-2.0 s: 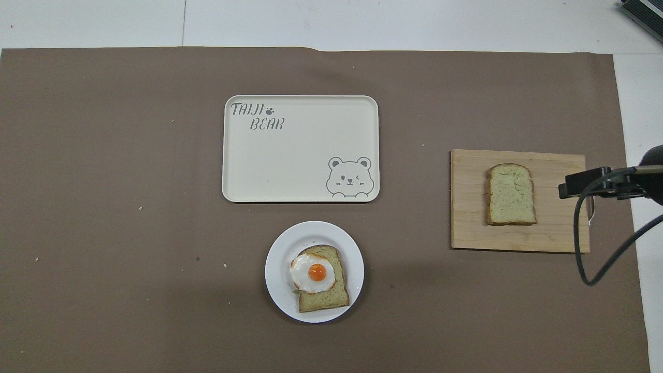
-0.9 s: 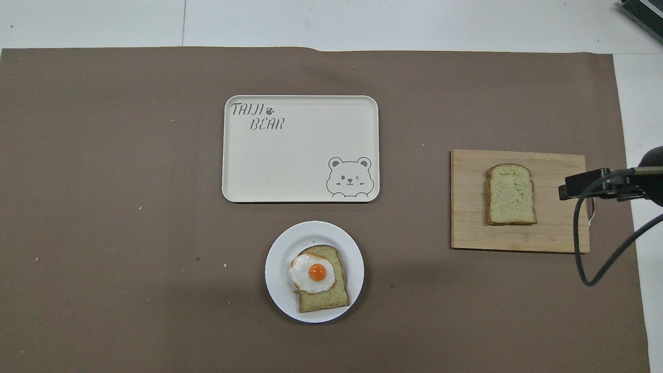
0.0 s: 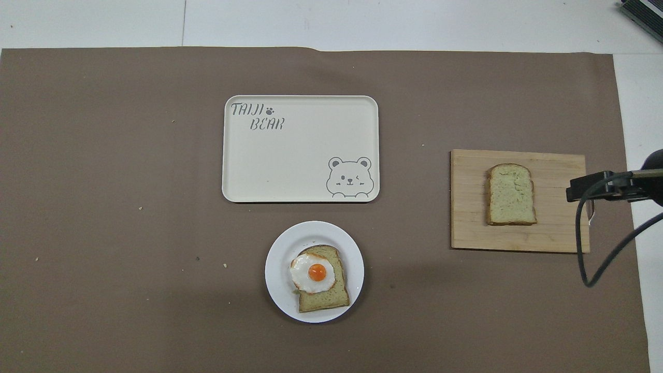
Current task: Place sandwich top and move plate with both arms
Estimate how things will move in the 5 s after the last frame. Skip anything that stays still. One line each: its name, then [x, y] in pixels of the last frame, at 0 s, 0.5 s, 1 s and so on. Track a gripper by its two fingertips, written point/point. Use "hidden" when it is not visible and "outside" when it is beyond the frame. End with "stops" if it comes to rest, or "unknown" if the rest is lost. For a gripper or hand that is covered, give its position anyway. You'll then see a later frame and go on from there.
robot's left gripper: outside [2, 204]/outside outside outside outside outside [3, 206]/outside stops
robot's right gripper: [629, 195]/[571, 195] [639, 185]/[579, 186] [634, 180]/[575, 181] [619, 162]/[569, 166] [583, 161]/[540, 163] [567, 169]/[526, 171] [561, 173]/[522, 175] [549, 183]/[513, 182] [540, 189]/[507, 187] [528, 187]/[516, 187] [526, 187]/[522, 187]

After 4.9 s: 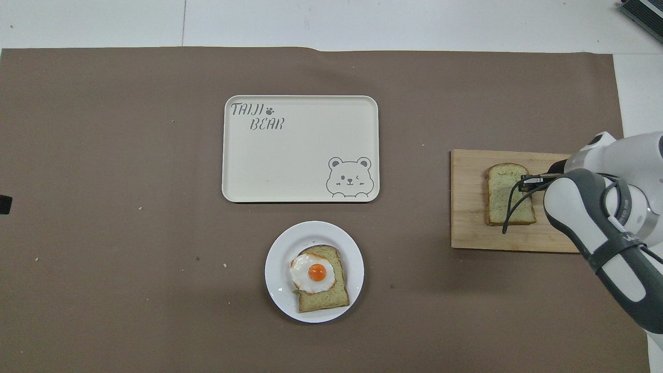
plain bread slice: [510, 194] [510, 194] [513, 190] [506, 199] [477, 209] [411, 226] [338, 245] [308, 272] stops
robot's right gripper: [526, 187]/[522, 187] [525, 187]/[522, 187] [533, 181]/[530, 181] [534, 187]/[530, 188] [495, 195]/[491, 196] [429, 214]/[426, 215] [358, 234]/[354, 234] [324, 262]/[320, 262] [328, 271]/[324, 271] [325, 268]/[321, 268] [344, 251]/[318, 250]

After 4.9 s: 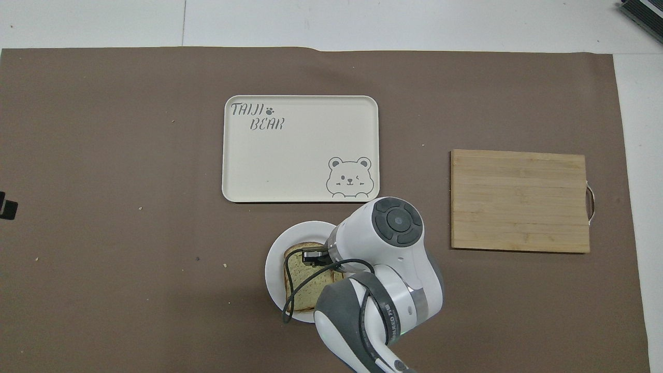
robot's left gripper: [9, 211]/outside [9, 212]/outside [6, 212]/outside [14, 212]/outside [50, 219]/outside [139, 230]/[92, 224] [211, 240]/[174, 236] [263, 259]/[230, 256] [272, 269]/[245, 266] [273, 272]/[252, 271] [279, 276]/[262, 275]
robot's right gripper: [334, 262]/[317, 262] [379, 222]/[341, 220] [438, 203]/[397, 202] [488, 211]/[444, 208] [544, 221]/[499, 211] [572, 227]/[527, 213] [616, 208]/[564, 194] [657, 188]/[598, 182] [653, 181]/[593, 177] [662, 191]/[601, 189] [661, 187]/[600, 186]

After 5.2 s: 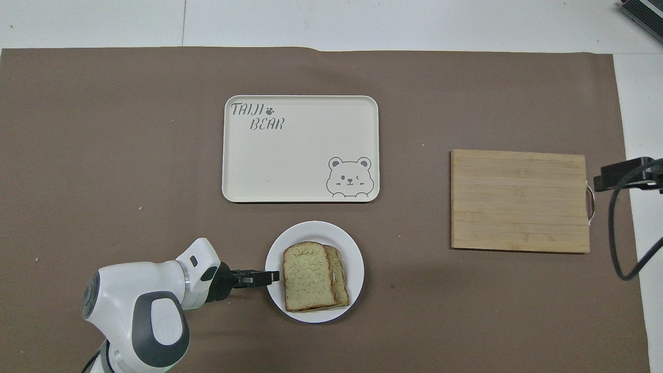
plain bread slice: [309, 277] [309, 277] [309, 277] [309, 277] [315, 276] [316, 274] [297, 240] [280, 187] [284, 163] [286, 150] [285, 149]
round white plate: [315, 271] [315, 271] [315, 271] [315, 271] [319, 271] [319, 270] [301, 236] [285, 183] [288, 159] [291, 147] [291, 146]
bread slice with fried egg: [321, 278] [321, 278] [321, 278] [321, 278] [326, 278] [326, 276] [311, 243] [296, 191] [297, 166] [298, 155] [297, 153]
robot's left gripper: [278, 277]/[263, 277] [279, 276]/[266, 277] [281, 278]/[270, 279] [280, 279]/[271, 280] [281, 282]/[278, 282] [280, 279]/[278, 279] [259, 247]/[258, 247] [242, 195]/[242, 195] [244, 170]/[243, 171] [256, 161]/[254, 163] [242, 140]/[229, 145]

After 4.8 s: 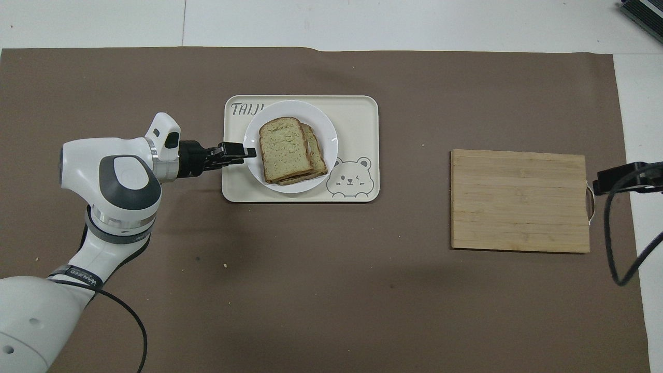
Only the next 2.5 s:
robot's left gripper: [254, 152]/[243, 158] [220, 143]/[203, 144] [138, 152]/[105, 144] outside outside outside

